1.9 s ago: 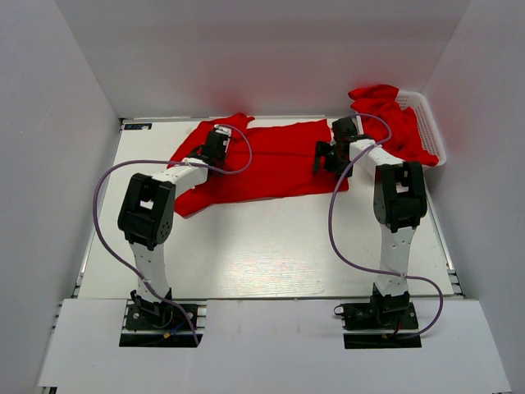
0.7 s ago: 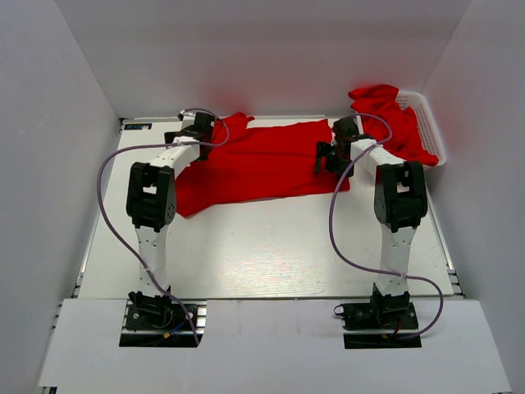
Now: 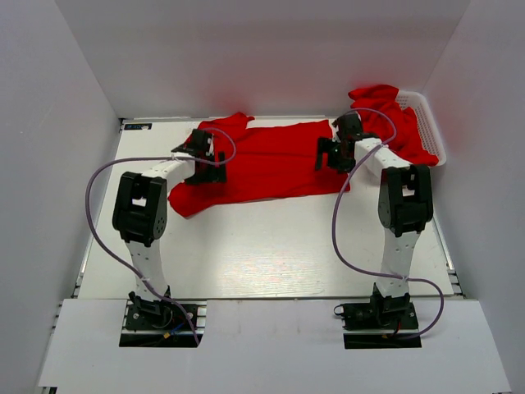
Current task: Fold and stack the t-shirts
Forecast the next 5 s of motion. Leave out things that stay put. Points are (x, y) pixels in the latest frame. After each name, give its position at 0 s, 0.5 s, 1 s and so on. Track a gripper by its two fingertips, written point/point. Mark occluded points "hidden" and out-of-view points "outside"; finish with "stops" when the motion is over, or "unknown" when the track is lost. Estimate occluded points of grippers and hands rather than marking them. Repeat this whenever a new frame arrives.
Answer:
red t-shirt: (258, 165) (258, 175) (258, 214) stops
robot's left gripper: (199, 184)/(222, 182) (199, 201)/(221, 196) (186, 254)/(210, 244) (173, 216)/(199, 206) (194, 167)/(219, 165) (210, 154)/(233, 160) (216, 159)/(237, 165) (214, 158)/(234, 162) (213, 158)/(232, 162) (223, 161)/(223, 161) (222, 160)/(222, 160)
robot's right gripper: (316, 170)/(337, 172) (318, 188)/(339, 192) (327, 224)/(347, 234) (330, 223)/(353, 231) (325, 180)/(349, 186) (320, 173)/(344, 179) (320, 173)/(343, 178) (321, 174)/(344, 180) (321, 177)/(345, 182) (321, 178)/(344, 183) (320, 173)/(343, 178)

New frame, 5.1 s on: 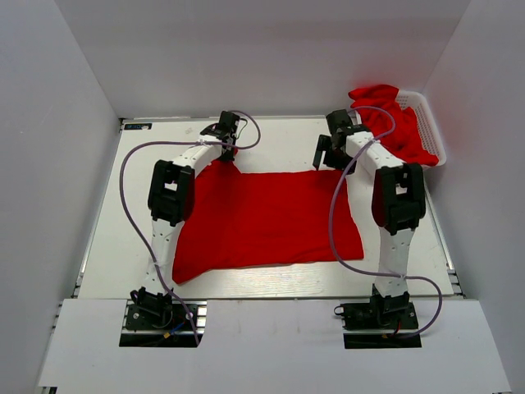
robot's left gripper: (221, 160)/(221, 160) (219, 154)/(219, 154) (217, 156)/(217, 156) (210, 156)/(210, 156) (205, 154)/(205, 154) (209, 153)/(209, 153) (204, 169)/(204, 169) (201, 186)/(201, 186) (203, 206)/(203, 206) (207, 219)/(207, 219) (211, 236)/(211, 236)
robot's right gripper: (319, 169)/(342, 174) (322, 169)/(344, 175) (331, 170)/(332, 170) (334, 170)/(334, 170) (335, 170)/(335, 170) (330, 171)/(330, 171) (329, 163)/(329, 163) (333, 173)/(333, 173) (334, 176)/(334, 176) (335, 183)/(335, 183) (337, 193)/(337, 193)

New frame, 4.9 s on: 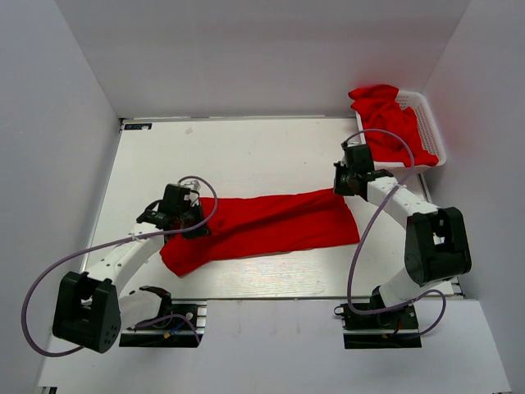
robot's left gripper: (210, 233)/(210, 233) (212, 242)/(212, 242) (184, 234)/(210, 228) (188, 234)/(213, 227) (198, 232)/(215, 228) (203, 237)/(213, 235) (207, 240)/(207, 240) (192, 251)/(204, 251) (169, 256)/(190, 256) (177, 242)/(205, 241) (173, 243)/(199, 238)
robot's right gripper: (337, 190)/(337, 190) (333, 200)/(341, 201) (333, 199)/(358, 202) (313, 206)/(335, 207) (308, 209)/(330, 210) (308, 210)/(331, 212) (310, 212)/(332, 214) (310, 212)/(332, 214) (312, 212)/(335, 213) (316, 211)/(339, 213) (319, 205)/(341, 207)

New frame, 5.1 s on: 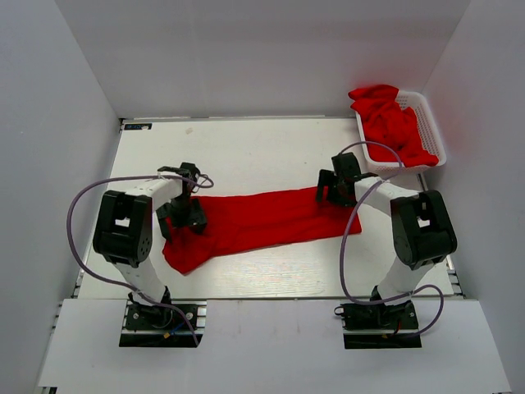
red t-shirt: (259, 223) (259, 203) (259, 199) (261, 196) (263, 187) (253, 194) stops
robot's left gripper: (171, 242)/(196, 235) (173, 185)/(197, 179) (190, 186)/(214, 181) (197, 181)/(219, 176) (226, 139)/(244, 135) (258, 134)/(274, 132) (252, 129)/(269, 124) (220, 78)/(243, 72) (179, 195)/(204, 185) (181, 228)/(205, 216) (186, 232)/(210, 222)
robot's right gripper: (320, 200)/(342, 204) (318, 199)/(341, 202) (314, 179)/(337, 179) (312, 192)/(334, 194) (283, 230)/(302, 226) (243, 264)/(256, 253) (247, 254)/(262, 241) (251, 203)/(273, 191) (237, 146)/(258, 135) (230, 140)/(249, 128) (227, 148)/(245, 135)

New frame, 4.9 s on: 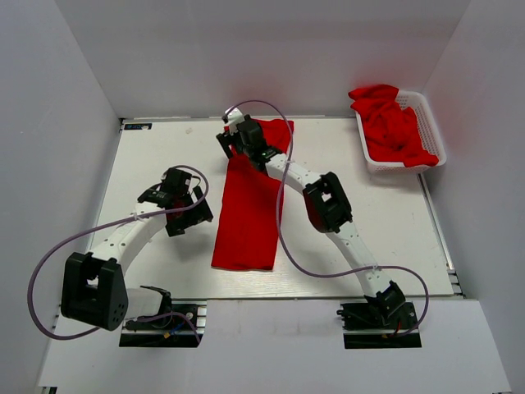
robot's left gripper: (185, 231)/(209, 220) (186, 233)/(210, 222) (186, 235)/(210, 225) (187, 234)/(211, 225) (207, 148)/(229, 140) (225, 141)/(245, 137) (231, 138)/(244, 136) (233, 142)/(240, 140) (234, 139)/(234, 139) (236, 134)/(236, 134) (236, 132)/(236, 132)
robot's right gripper: (226, 144)/(244, 132) (236, 145)/(255, 134) (246, 146)/(264, 137) (239, 140)/(258, 131) (253, 150)/(273, 140) (261, 183)/(279, 172) (263, 192)/(281, 182) (264, 194)/(281, 184) (265, 196)/(282, 186) stops

